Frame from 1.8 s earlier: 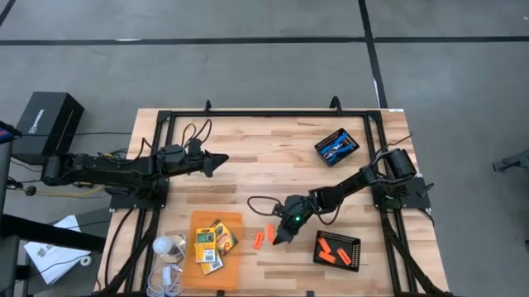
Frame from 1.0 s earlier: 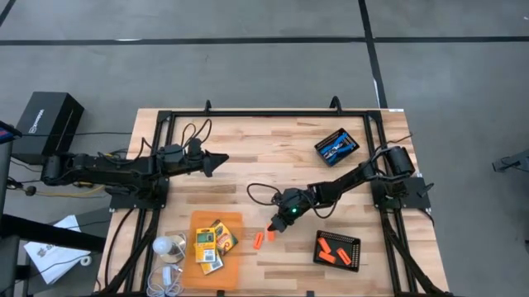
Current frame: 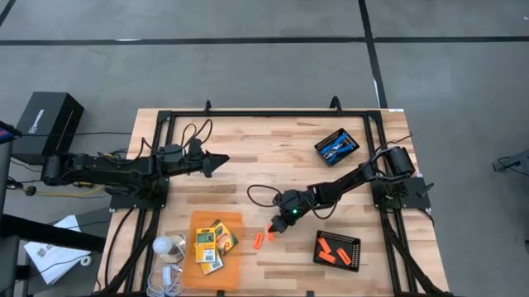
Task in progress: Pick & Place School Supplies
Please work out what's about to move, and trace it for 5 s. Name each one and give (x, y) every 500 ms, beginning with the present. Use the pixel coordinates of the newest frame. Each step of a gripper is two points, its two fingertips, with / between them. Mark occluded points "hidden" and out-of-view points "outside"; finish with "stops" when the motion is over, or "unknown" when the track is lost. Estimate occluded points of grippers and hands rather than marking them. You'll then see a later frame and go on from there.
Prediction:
robot's left gripper: (228, 156)/(229, 157) (229, 157)/(230, 158) (229, 158)/(230, 159) (229, 159)/(230, 161) (229, 161)/(230, 162) (230, 161)/(230, 162) (230, 161)/(231, 162) (230, 160)/(231, 162) (231, 171)/(231, 173) (229, 179)/(229, 181) (229, 179)/(229, 181)
robot's right gripper: (269, 232)/(272, 230) (271, 237)/(274, 234) (273, 236)/(278, 233) (276, 234)/(281, 231) (274, 230)/(279, 228) (273, 229)/(279, 227) (284, 221)/(290, 218) (280, 196)/(287, 192) (266, 219)/(276, 215) (265, 236)/(276, 233) (267, 237)/(278, 234)

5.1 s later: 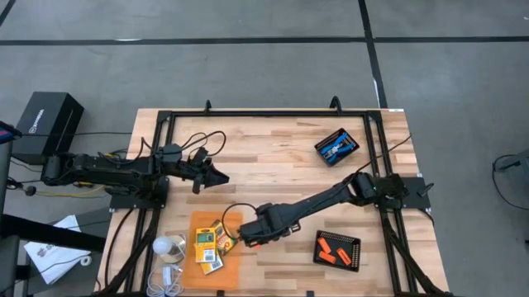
robot's right gripper: (266, 237)/(277, 233) (268, 236)/(278, 233) (267, 231)/(276, 228) (273, 234)/(278, 233) (271, 218)/(272, 218) (308, 210)/(309, 209) (331, 244)/(332, 243) (334, 244)/(343, 241) (299, 232)/(309, 228) (262, 221)/(264, 221) (249, 239)/(249, 239)

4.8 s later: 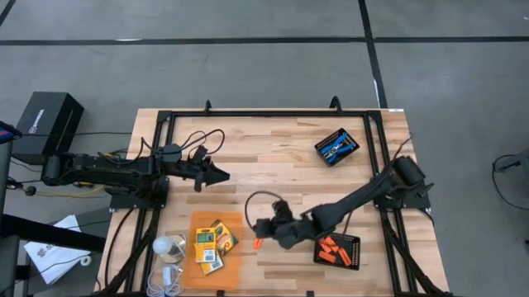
robot's right gripper: (255, 228)/(255, 228) (250, 246)/(250, 246) (255, 243)/(256, 243) (256, 241)/(261, 242) (254, 240)/(259, 241) (255, 239)/(260, 240) (257, 241)/(262, 241) (263, 246)/(268, 247) (266, 244)/(267, 244) (272, 229)/(273, 229) (305, 236)/(306, 236)

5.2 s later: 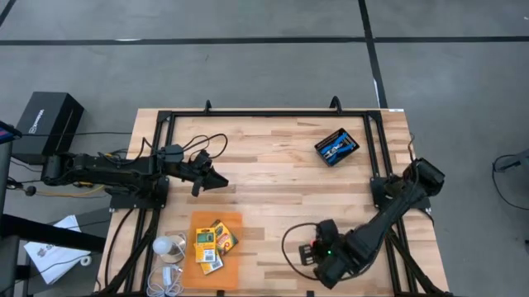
robot's left gripper: (229, 182)/(228, 185) (229, 182)/(228, 184) (230, 179)/(229, 182) (231, 172)/(230, 175) (184, 161)/(178, 166) (157, 158)/(152, 164) (182, 145)/(180, 149) (201, 153)/(199, 157) (209, 139)/(211, 141) (213, 141)/(214, 144) (213, 144)/(214, 147)
robot's right gripper: (313, 247)/(314, 247) (331, 256)/(332, 256) (334, 250)/(341, 246) (328, 234)/(338, 227) (312, 214)/(312, 199) (363, 208)/(354, 191) (386, 210)/(374, 196) (356, 189)/(352, 176) (340, 191)/(339, 180) (340, 196)/(338, 184) (340, 196)/(338, 184)

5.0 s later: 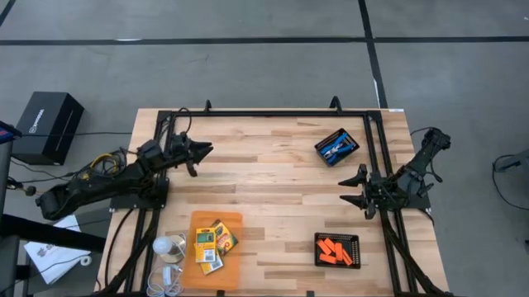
robot's left gripper: (213, 144)/(214, 147) (185, 150)/(184, 155) (187, 161)/(185, 167) (212, 176)/(211, 180) (208, 173)/(207, 177) stops
robot's right gripper: (340, 196)/(338, 184) (337, 189)/(337, 177) (333, 180)/(336, 170) (331, 181)/(334, 171) (331, 180)/(334, 169) (335, 197)/(335, 185) stops

